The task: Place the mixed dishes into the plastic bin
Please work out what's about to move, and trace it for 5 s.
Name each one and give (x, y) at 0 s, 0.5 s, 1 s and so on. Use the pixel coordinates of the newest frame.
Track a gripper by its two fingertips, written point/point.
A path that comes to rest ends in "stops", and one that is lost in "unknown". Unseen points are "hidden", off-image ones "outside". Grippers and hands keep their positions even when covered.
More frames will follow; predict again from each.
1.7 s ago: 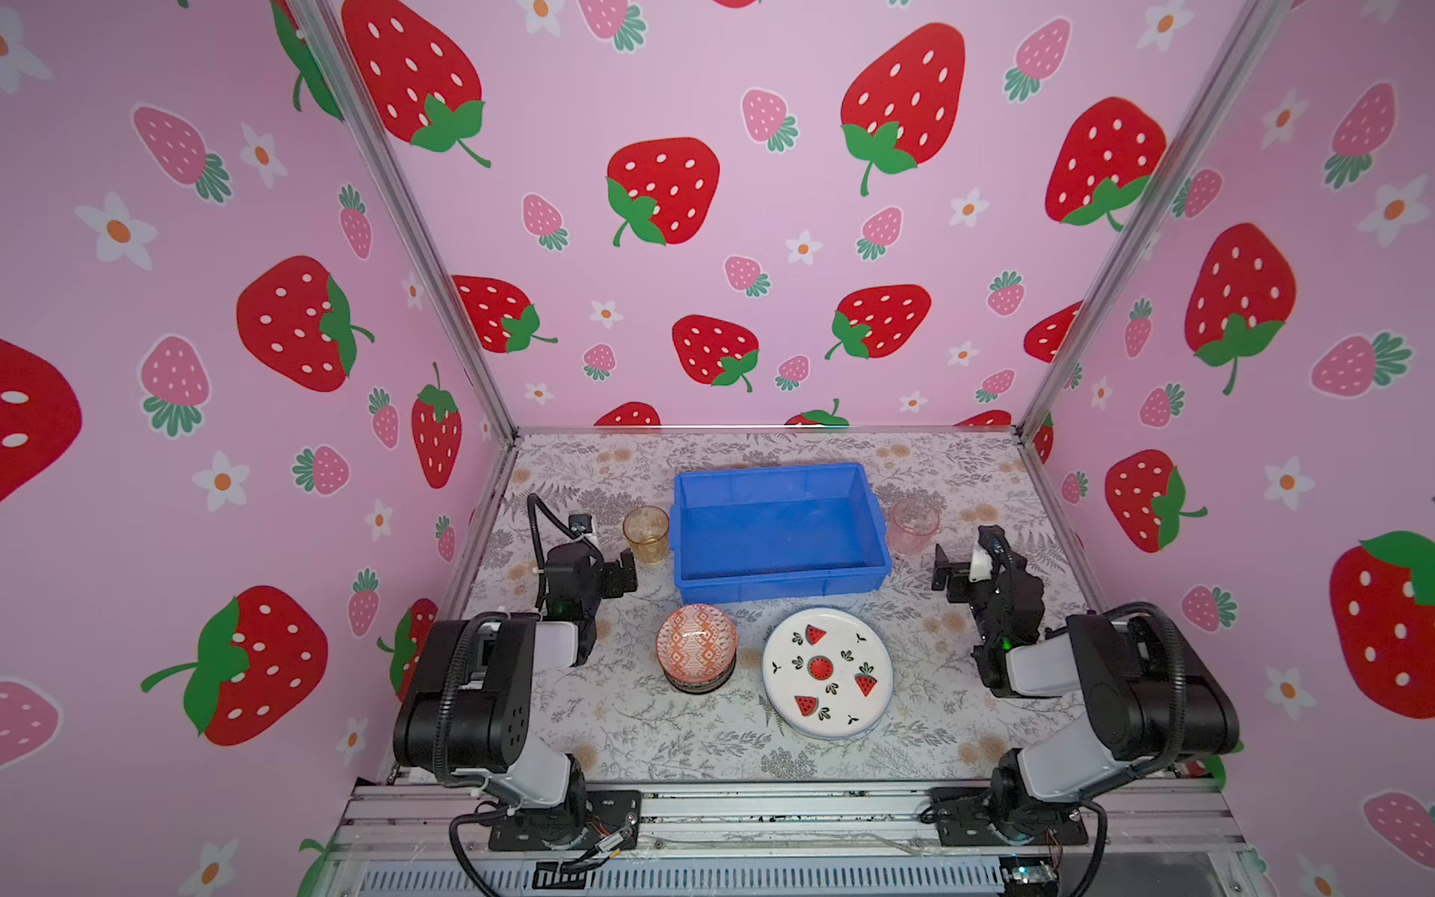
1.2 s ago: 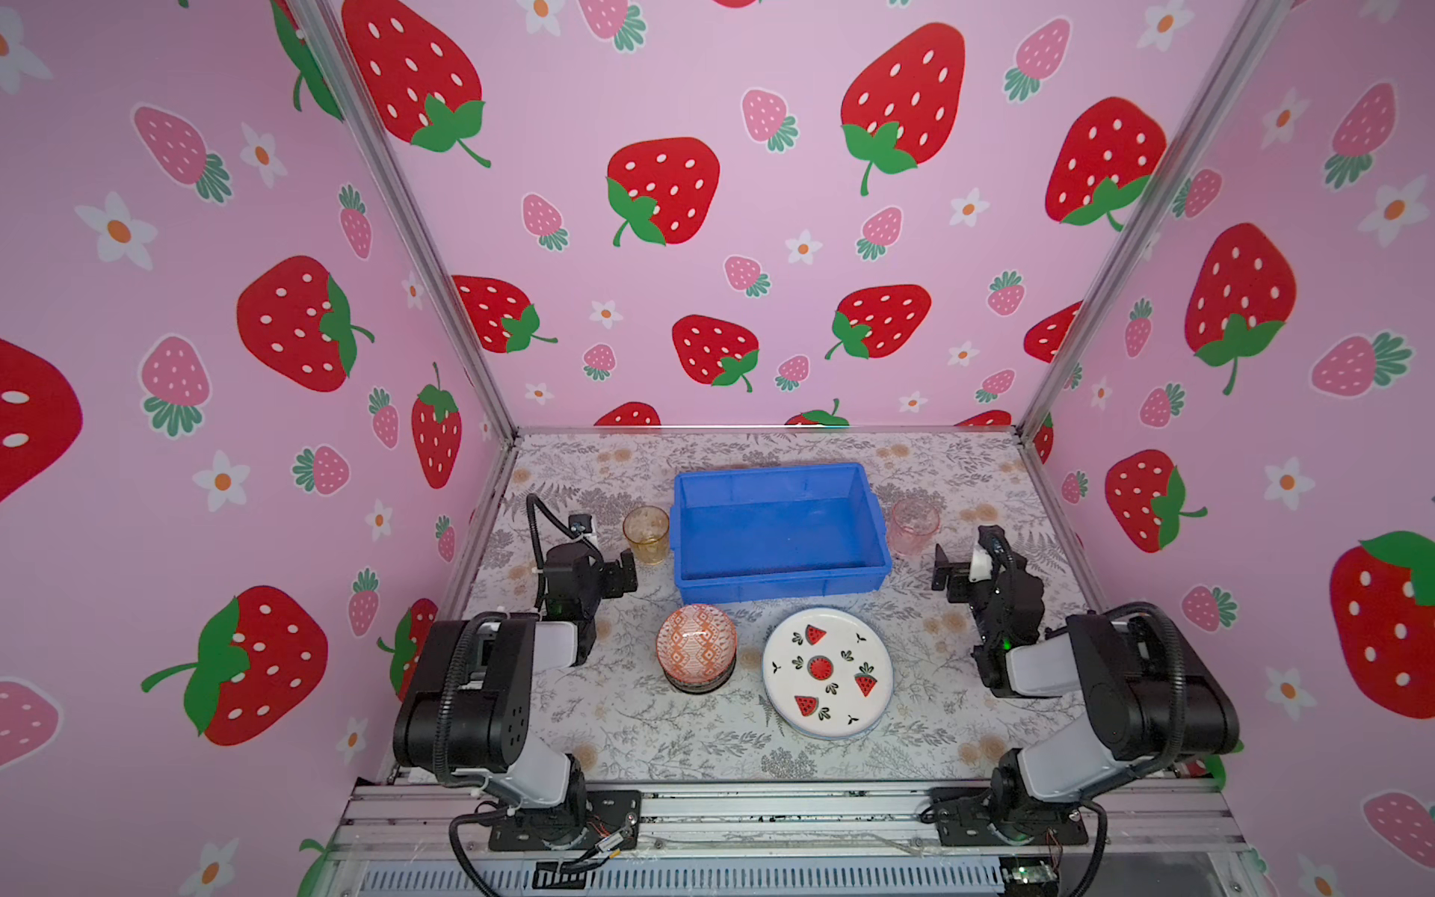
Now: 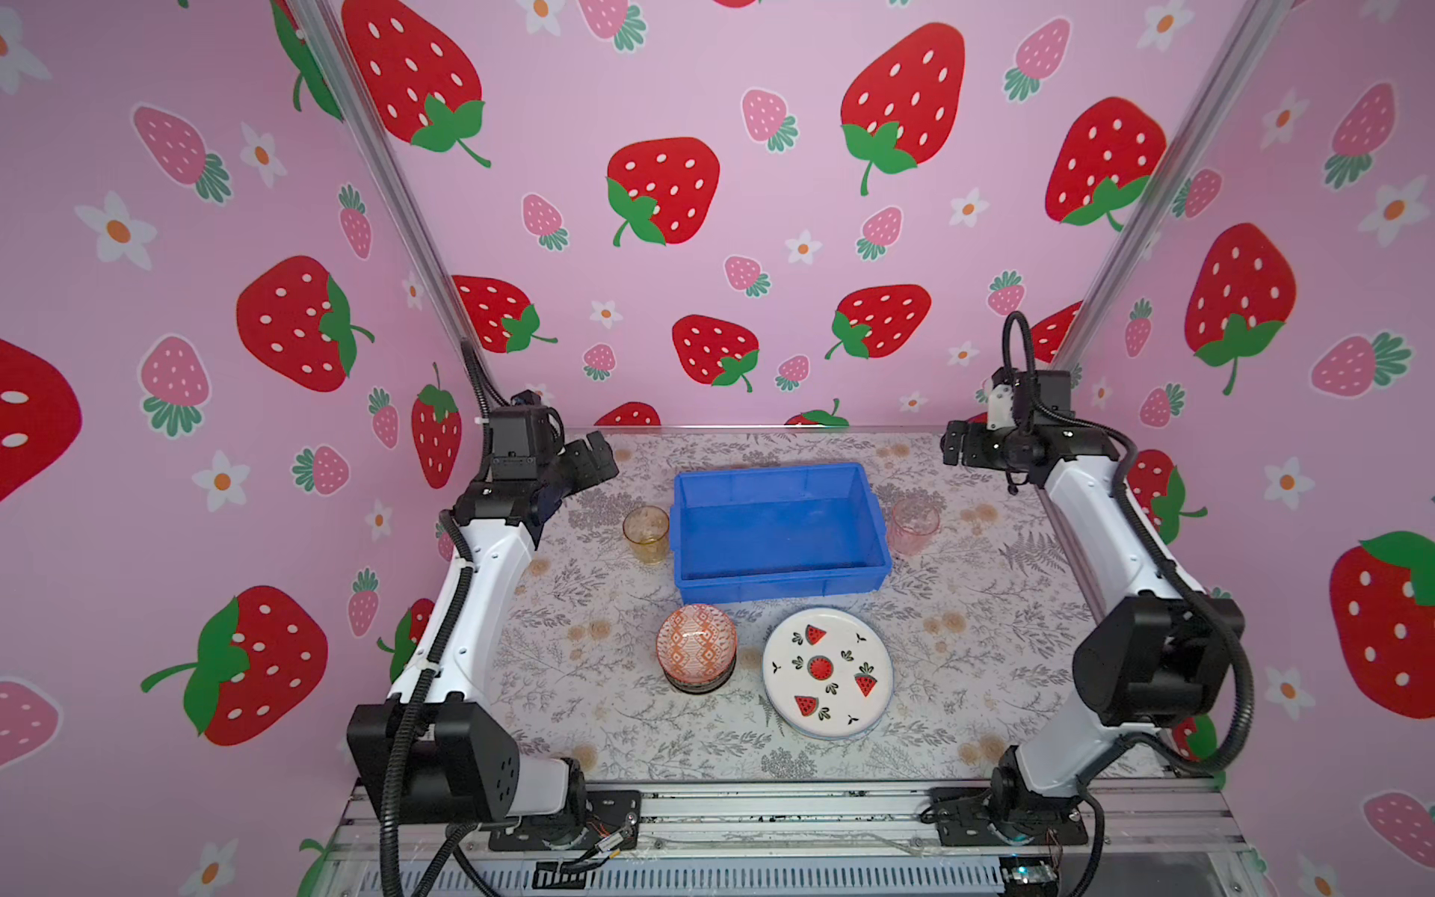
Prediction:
pink translucent cup: (910, 527) (910, 527) (910, 527) (912, 522) (917, 506) (923, 490) (890, 472) (837, 478) (825, 489) stops
robot's left gripper: (552, 470)/(603, 448) (576, 484)/(627, 464) (600, 485)/(652, 469) stops
robot's right gripper: (942, 438)/(994, 446) (930, 471)/(972, 476) (922, 495)/(953, 498) (923, 506)/(941, 508) (928, 510)/(934, 511) (942, 506)/(945, 506) (919, 458)/(922, 458) (850, 475)/(852, 475) stops

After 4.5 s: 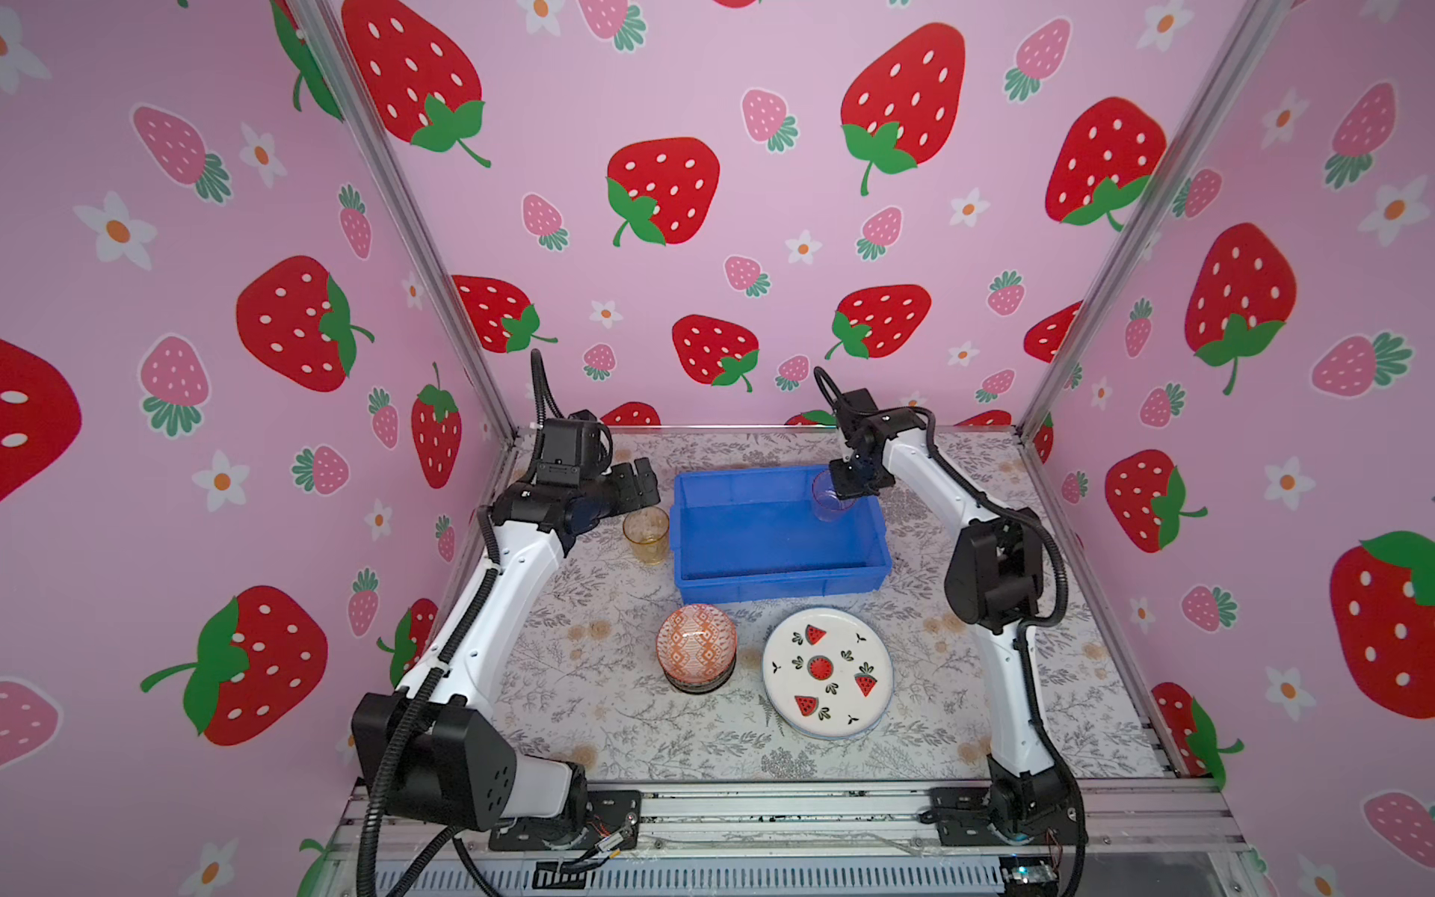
amber translucent cup: (648, 531) (648, 531) (648, 531) (648, 531) (648, 531) (648, 531) (648, 531) (648, 531) (644, 527) (634, 516) (692, 497)
robot's left gripper: (599, 491)/(651, 476) (599, 493)/(651, 478) (601, 497)/(653, 482) (593, 507)/(643, 491) (603, 530)/(639, 517) (617, 535)/(637, 527) (622, 530)/(634, 526) (626, 529)/(630, 528) (619, 531)/(621, 530) (605, 519)/(608, 518) (665, 468)/(667, 468)
robot's right gripper: (851, 485)/(853, 485) (848, 484)/(855, 483) (842, 475)/(861, 474) (849, 442)/(900, 438) (874, 495)/(925, 494) (890, 519)/(939, 520) (888, 518)/(935, 519) (886, 519)/(933, 520) (885, 519)/(930, 520) stops

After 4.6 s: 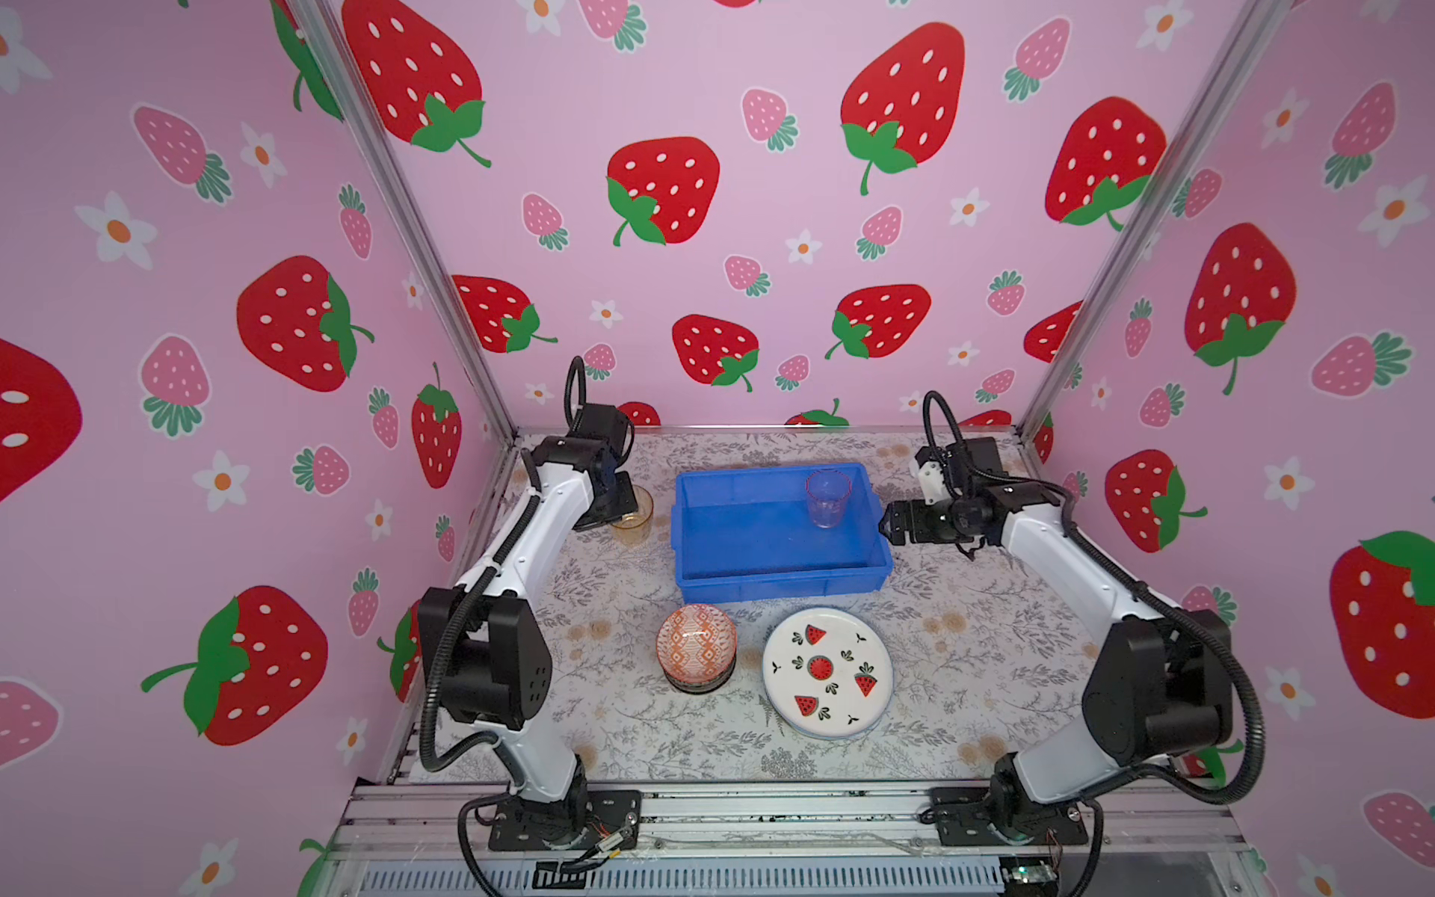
amber translucent cup: (632, 514) (706, 493) (781, 472) (830, 457) (827, 471) (825, 474) (824, 479) stops
robot's left gripper: (605, 510)/(608, 510) (694, 461)/(696, 461) (792, 461)/(794, 461) (806, 444)/(808, 445) (804, 462)/(806, 462) (805, 456)/(807, 456) (804, 462)/(806, 462) (804, 462)/(812, 462) (796, 462)/(825, 465) (753, 437)/(809, 439) (635, 520)/(691, 504)
robot's right gripper: (880, 522)/(926, 523) (879, 529)/(924, 532) (889, 528)/(934, 534) (896, 532)/(940, 540) (895, 536)/(939, 543) (896, 534)/(940, 542) (896, 534)/(940, 542) (896, 534)/(940, 542) (896, 534)/(939, 542) (891, 541)/(935, 546) (801, 584)/(844, 572)

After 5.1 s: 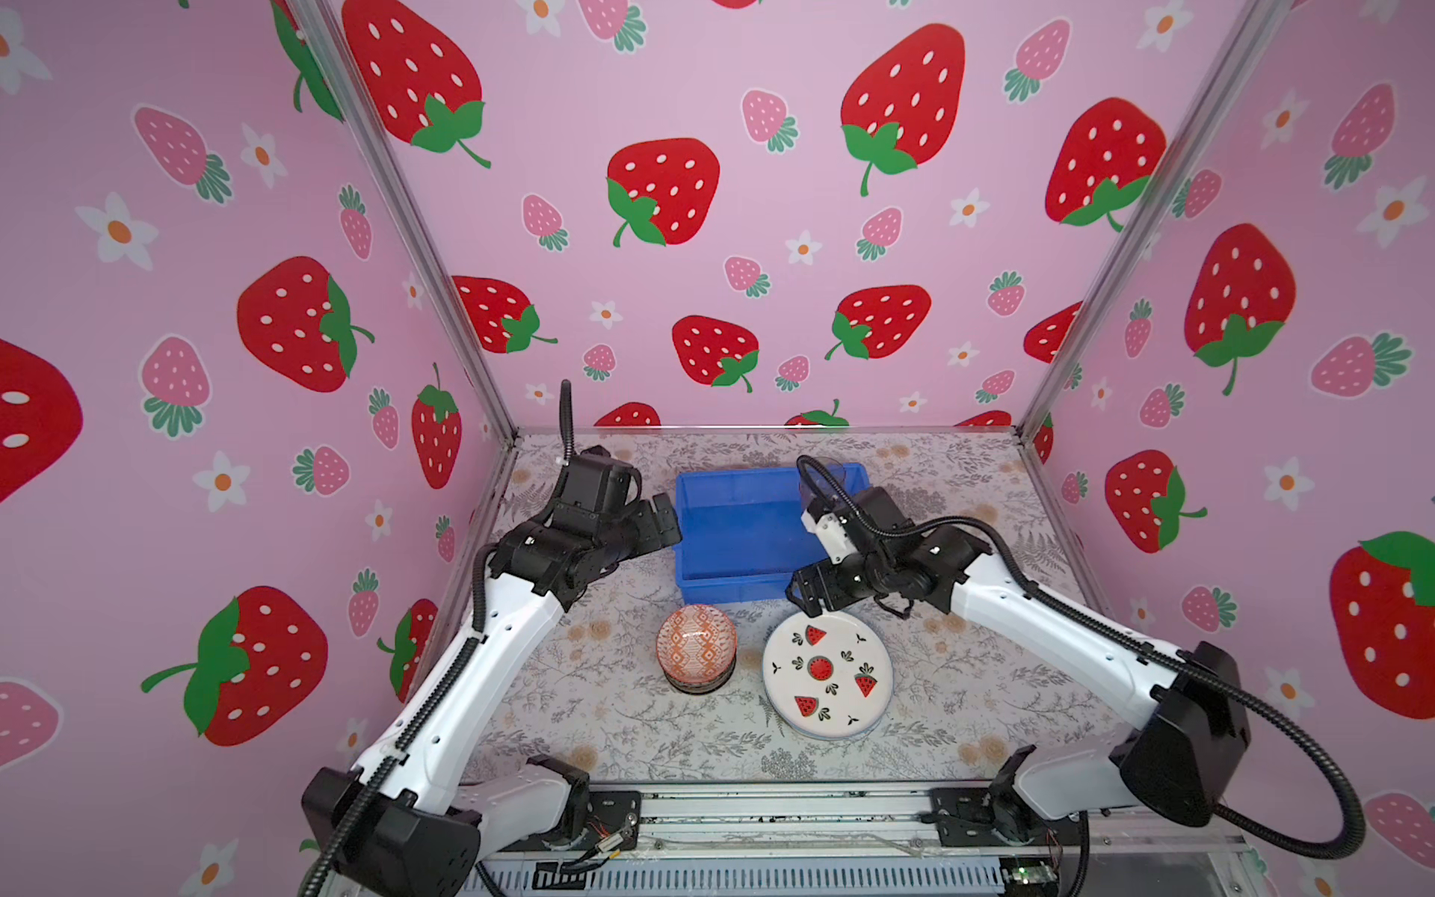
robot's left gripper: (616, 534)/(671, 514) (602, 566)/(656, 542) (709, 587)/(764, 579) (700, 598)/(757, 590) (747, 628)/(802, 619) (780, 668)/(836, 657) (769, 678)/(823, 663) (766, 686)/(820, 673) (773, 685)/(827, 675) (785, 680)/(839, 672) (789, 678)/(843, 670)
robot's right gripper: (783, 594)/(826, 579) (782, 608)/(825, 596) (848, 639)/(891, 645) (842, 650)/(884, 653) (839, 646)/(883, 648) (851, 645)/(894, 651) (859, 646)/(901, 654) stops

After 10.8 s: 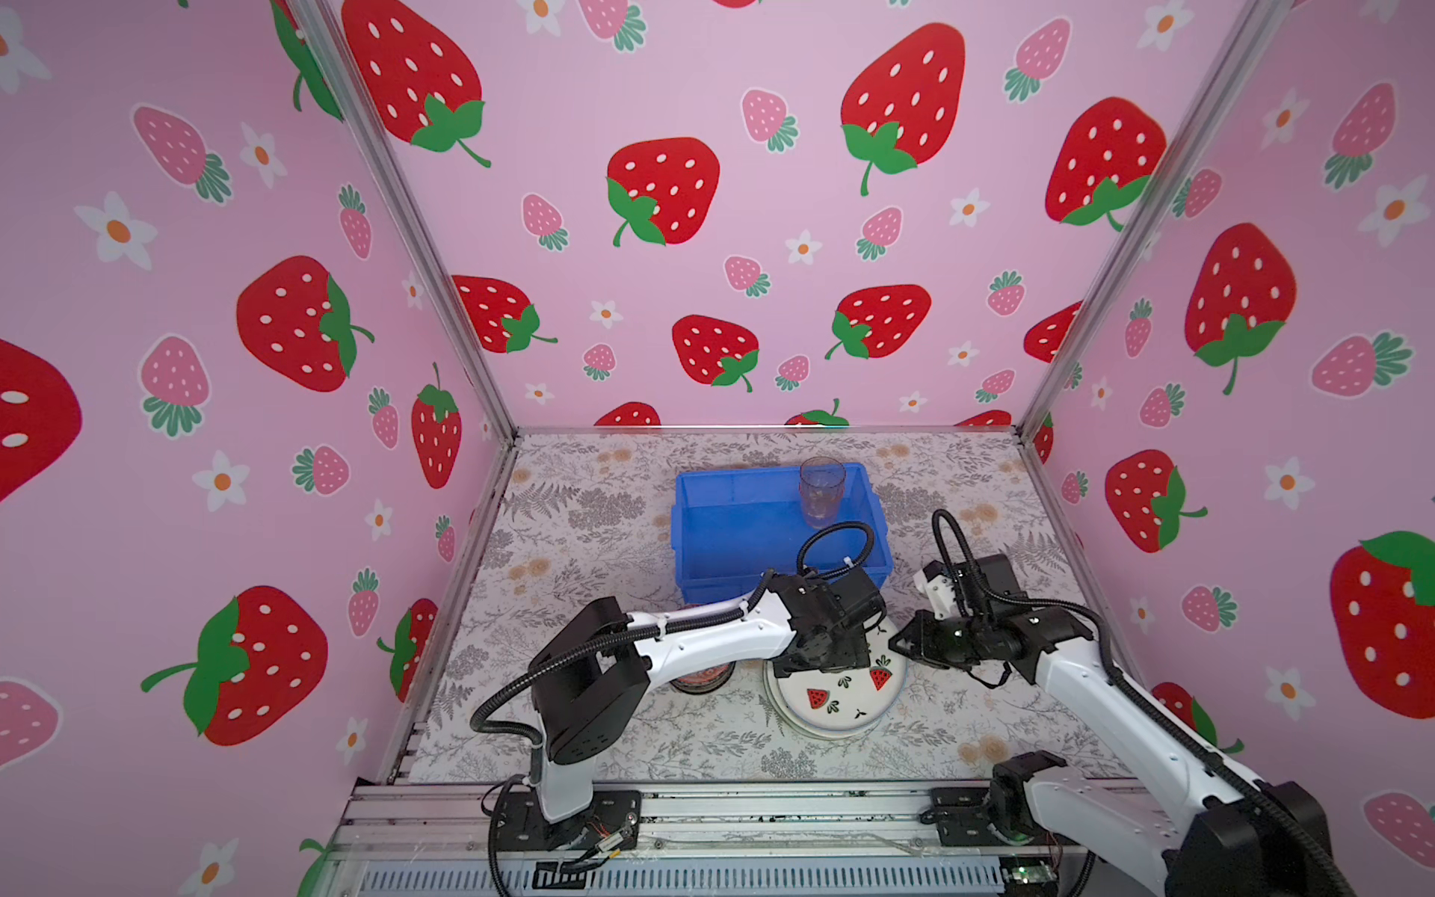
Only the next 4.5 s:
white watermelon-pattern plate: (841, 664) (841, 664) (840, 662) (838, 655) (837, 635) (831, 600) (814, 549) (784, 524) (757, 512) (749, 520)
robot's left gripper: (803, 656)/(857, 648) (795, 640)/(849, 629) (788, 642)/(842, 631) (779, 635)/(833, 622) (776, 617)/(830, 606) (747, 573)/(801, 561) (691, 516)/(744, 498) (665, 495)/(716, 479) (656, 485)/(706, 471) (652, 493)/(702, 478)
robot's right gripper: (888, 641)/(892, 642) (889, 642)/(892, 643) (890, 638)/(894, 640) (890, 637)/(893, 638) (890, 620)/(893, 621) (883, 577)/(886, 579) (868, 530)/(871, 532) (831, 510)/(833, 512) (800, 500)/(803, 501) (792, 508)/(795, 510)

